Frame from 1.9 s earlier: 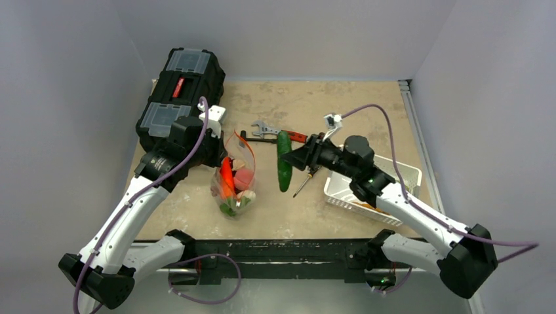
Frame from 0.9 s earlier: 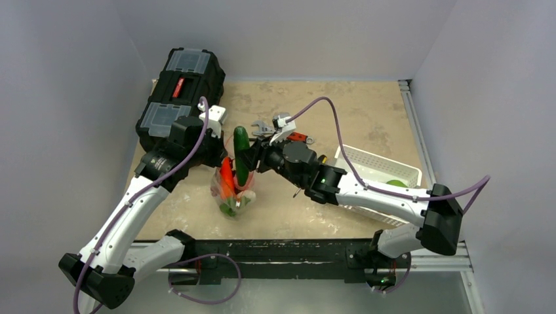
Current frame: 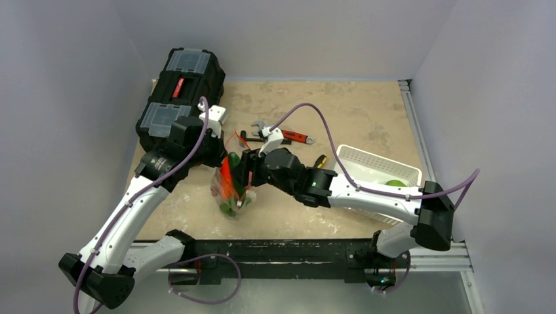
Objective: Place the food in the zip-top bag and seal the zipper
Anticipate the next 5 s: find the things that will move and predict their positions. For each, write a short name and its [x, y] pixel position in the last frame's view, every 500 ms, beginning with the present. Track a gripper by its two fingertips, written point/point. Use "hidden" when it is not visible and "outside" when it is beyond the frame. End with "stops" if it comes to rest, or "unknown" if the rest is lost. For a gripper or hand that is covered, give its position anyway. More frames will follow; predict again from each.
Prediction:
knobbly orange food piece: hidden hidden hidden hidden [373, 207] [372, 207] [369, 205] [361, 186] [361, 186] [362, 188] [358, 184]
robot's right gripper: [231, 171]/[244, 167] [233, 169]/[249, 164] [273, 157]/[294, 152] [324, 162]/[349, 166] [357, 166]/[378, 181] [372, 182]/[391, 201] [365, 194]/[385, 212] [348, 173]/[365, 189] [359, 179]/[378, 196] [355, 184]/[374, 198] [352, 189]/[365, 197]

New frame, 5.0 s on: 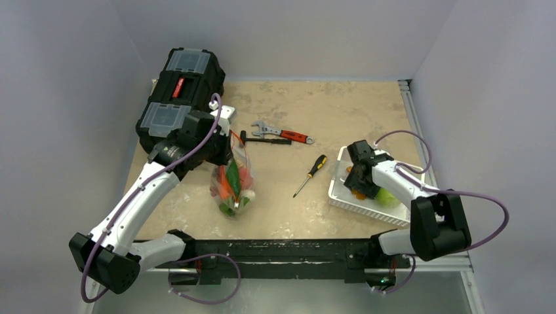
knobbly orange food piece: [357, 184] [361, 182] [364, 183] [365, 183] [367, 180] [366, 180] [366, 180] [365, 179] [360, 176] [344, 155] [287, 141]
robot's right gripper: [353, 189]/[365, 196] [361, 183]/[362, 183] [346, 171]/[364, 177] [349, 172]/[365, 175] [360, 169]/[361, 169] [355, 163]/[365, 166] [356, 169]/[372, 174] [365, 169]/[365, 169] [361, 165]/[361, 165] [355, 150]/[355, 150] [288, 130]/[288, 130]

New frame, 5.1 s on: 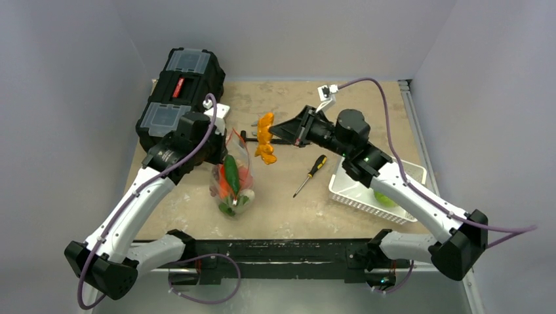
knobbly orange food piece: [266, 139] [236, 147] [236, 150] [227, 168] [224, 173] [222, 174] [222, 174] [223, 176] [225, 179] [224, 180] hidden
orange carrot with green top: [224, 185] [224, 185] [224, 185] [224, 185] [224, 187] [224, 187] [223, 187] [226, 188] [232, 190] [239, 193] [244, 197]
robot's left gripper: [226, 151]/[226, 151] [222, 150]/[222, 150] [222, 150]/[222, 150] [222, 150]/[222, 150] [222, 149]/[222, 149] [222, 149]/[222, 149] [223, 149]/[223, 149] [223, 149]/[223, 149] [221, 149]/[222, 150] [187, 156]/[210, 159] [229, 161]/[241, 188]
robot's right gripper: [271, 129]/[271, 129] [238, 140]/[238, 140] [241, 140]/[241, 140] [230, 156]/[230, 156] [224, 161]/[232, 161] [226, 167]/[242, 157] [230, 211]/[247, 199] [221, 201]/[238, 193] [243, 189]/[243, 189] [251, 179]/[251, 179] [254, 186]/[254, 186]

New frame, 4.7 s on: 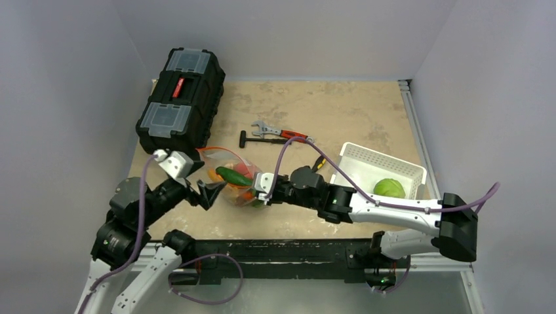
clear zip-top bag: [235, 176] [239, 179] [243, 181] [245, 182] [245, 181] [246, 185] [248, 189] stops
green cucumber: [235, 178] [241, 182] [246, 186] [250, 188] [251, 188] [251, 189] [252, 190] [254, 191] stops
knobbly orange food piece: [222, 180] hidden hidden hidden hidden [233, 193] [233, 193] [234, 193] [235, 193] stops
orange carrot with green top: [242, 195] [246, 199] [250, 200] [252, 200] [253, 199] stops
robot's left gripper: [205, 162]/[225, 179] [248, 160]/[253, 189] [257, 175]/[256, 198] [256, 180]/[256, 183] [255, 173]/[257, 187] [265, 167]/[265, 195] [269, 176]/[267, 192] [268, 182]/[267, 192] [266, 180]/[265, 195] [265, 186]/[265, 187] [265, 187]/[265, 187]
robot's right gripper: [253, 184]/[253, 184] [255, 187]/[255, 187] [257, 188]/[257, 188] [258, 190]/[260, 182] [265, 188]/[269, 179] [264, 189]/[264, 188] [266, 194]/[267, 193] [266, 193]/[267, 192] [266, 193]/[267, 192] [267, 194]/[269, 190] [279, 192]/[287, 180]

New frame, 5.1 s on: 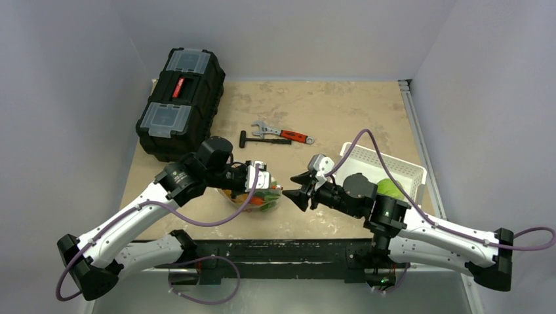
robot's right gripper: [282, 192]/[288, 181] [277, 198]/[280, 189] [273, 196]/[275, 189] [272, 194]/[273, 193] [267, 195]/[267, 194] [270, 189]/[270, 189] [264, 188]/[264, 187] [266, 194]/[266, 193] [259, 198]/[259, 197] [266, 189]/[266, 188] [262, 188]/[262, 187]

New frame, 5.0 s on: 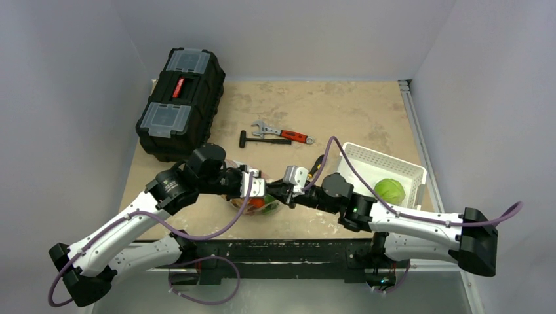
orange carrot with green top: [257, 203] [257, 204] [258, 204] [258, 205] [260, 208] [261, 208] [263, 206] [268, 203] stops
robot's left gripper: [260, 187]/[260, 187] [261, 189]/[261, 189] [262, 189]/[262, 189] [262, 189]/[262, 189] [268, 182]/[266, 201] [271, 192]/[270, 195] [270, 186]/[270, 187] [269, 182]/[269, 182] [266, 187]/[266, 187] [266, 189]/[266, 189] [267, 184]/[267, 185]
robot's right gripper: [262, 188]/[262, 187] [262, 197]/[267, 182] [272, 199]/[278, 189] [269, 192]/[269, 191] [270, 193]/[270, 193] [270, 196]/[270, 196] [271, 187]/[271, 187] [285, 182]/[285, 182] [276, 193]/[283, 183] [266, 192]/[271, 184] [271, 185]/[271, 185]

